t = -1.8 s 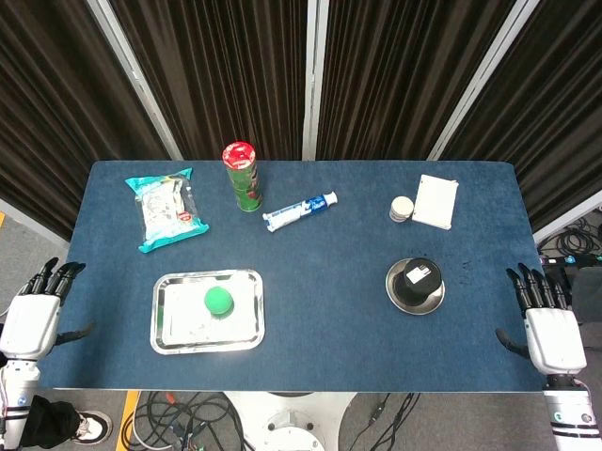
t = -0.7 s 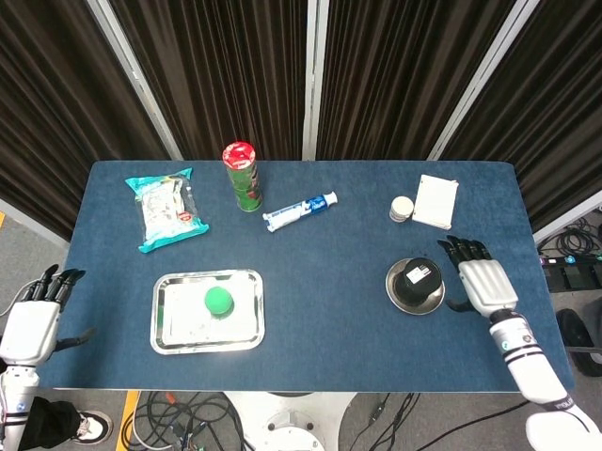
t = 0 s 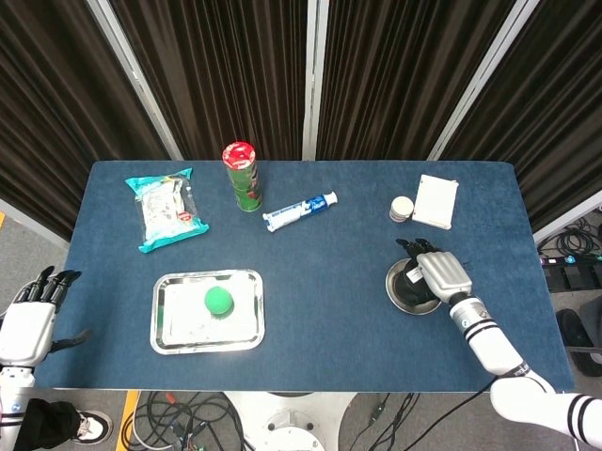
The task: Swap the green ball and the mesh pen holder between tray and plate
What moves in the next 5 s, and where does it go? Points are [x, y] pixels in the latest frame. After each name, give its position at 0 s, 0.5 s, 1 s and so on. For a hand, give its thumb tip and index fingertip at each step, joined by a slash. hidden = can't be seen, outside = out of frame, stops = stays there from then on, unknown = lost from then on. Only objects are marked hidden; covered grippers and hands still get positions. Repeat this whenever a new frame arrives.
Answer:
black mesh pen holder: [419, 281] [418, 279] [401, 267] [353, 257] [315, 259] [307, 263] stops
left robot hand: [90, 332]/[81, 272] [90, 332]/[82, 273] [90, 333]/[81, 274] [89, 335]/[81, 275] [88, 335]/[79, 277] [86, 335]/[77, 277] [103, 332]/[99, 273] [158, 329]/[165, 275] [203, 325]/[220, 277] [218, 320]/[231, 283] [221, 319]/[233, 289]
right robot hand: [414, 293]/[397, 241] [412, 292]/[401, 251] [395, 282]/[384, 246] [348, 271]/[334, 237] [313, 272]/[293, 239] [302, 274]/[279, 235] [323, 271]/[301, 215] [401, 281]/[394, 213] [460, 298]/[467, 228] [476, 303]/[489, 234] [479, 303]/[492, 233]

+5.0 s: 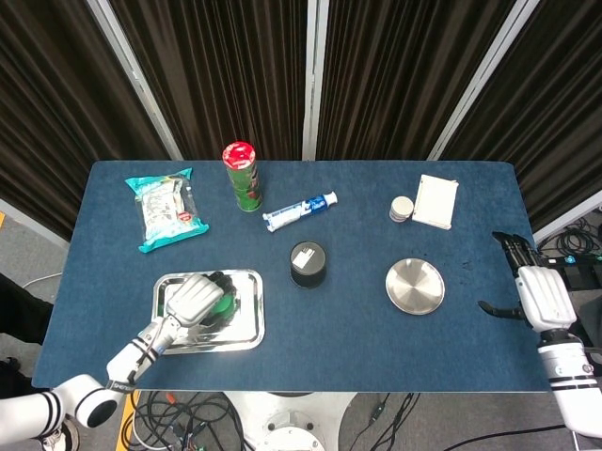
green ball: [219, 302] [219, 302] [251, 315] [296, 321] [311, 314] stops
left robot hand: [221, 319]/[233, 289] [221, 319]/[235, 291] [253, 333]/[270, 309] [296, 339]/[319, 319] [311, 332]/[334, 312] [311, 335]/[333, 315] [311, 335]/[337, 316] [308, 320]/[330, 297] [309, 296]/[336, 266] [312, 280]/[343, 242] [312, 278]/[341, 236]
right robot hand: [479, 303]/[492, 233] [479, 302]/[493, 232] [483, 300]/[498, 230] [492, 299]/[511, 229] [499, 297]/[522, 229] [499, 297]/[522, 229] [499, 297]/[522, 229] [502, 295]/[526, 228] [506, 294]/[533, 227] [510, 294]/[538, 227] [510, 295]/[537, 228]

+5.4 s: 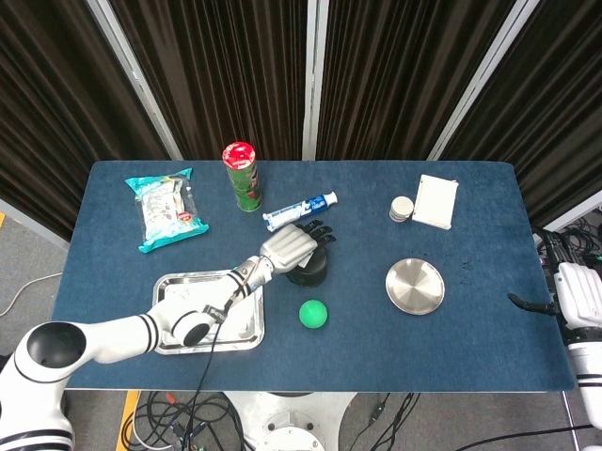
black mesh pen holder: [308, 264] [308, 262] [260, 263] [219, 288] [208, 301] stops
left robot hand: [311, 276]/[336, 240] [311, 276]/[328, 246] [257, 280]/[276, 241] [211, 307]/[229, 263] [199, 320]/[217, 275] [197, 322]/[215, 277] [168, 310]/[181, 259] [87, 302]/[78, 251] [83, 318]/[74, 268] [88, 322]/[79, 272] [89, 323]/[81, 274]
right robot hand: [508, 295]/[534, 228] [508, 295]/[534, 228] [504, 293]/[530, 226] [496, 295]/[518, 227] [492, 296]/[511, 228] [488, 297]/[506, 228] [457, 293]/[461, 222] [365, 321]/[328, 262] [322, 334]/[282, 284] [321, 336]/[287, 292] [322, 336]/[296, 301]

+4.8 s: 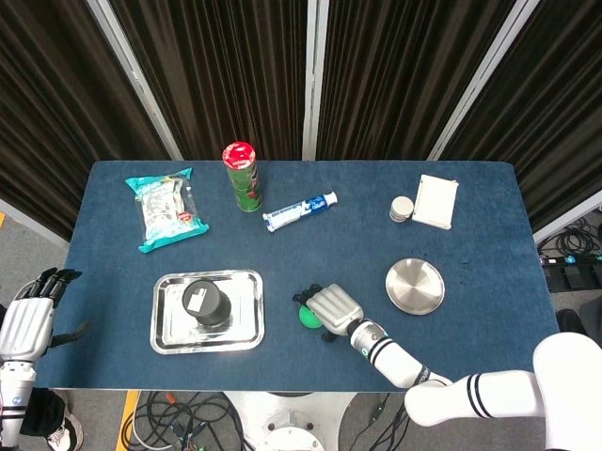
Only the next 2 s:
green ball: [313, 314] [317, 317] [336, 299] [409, 294] [419, 291]
left robot hand: [89, 322]/[81, 272] [87, 325]/[81, 275] [89, 325]/[84, 275] [98, 326]/[93, 274] [99, 325]/[94, 274]
right robot hand: [323, 337]/[293, 298] [321, 334]/[300, 306] [339, 316]/[320, 286] [407, 312]/[396, 280] [415, 308]/[406, 275]

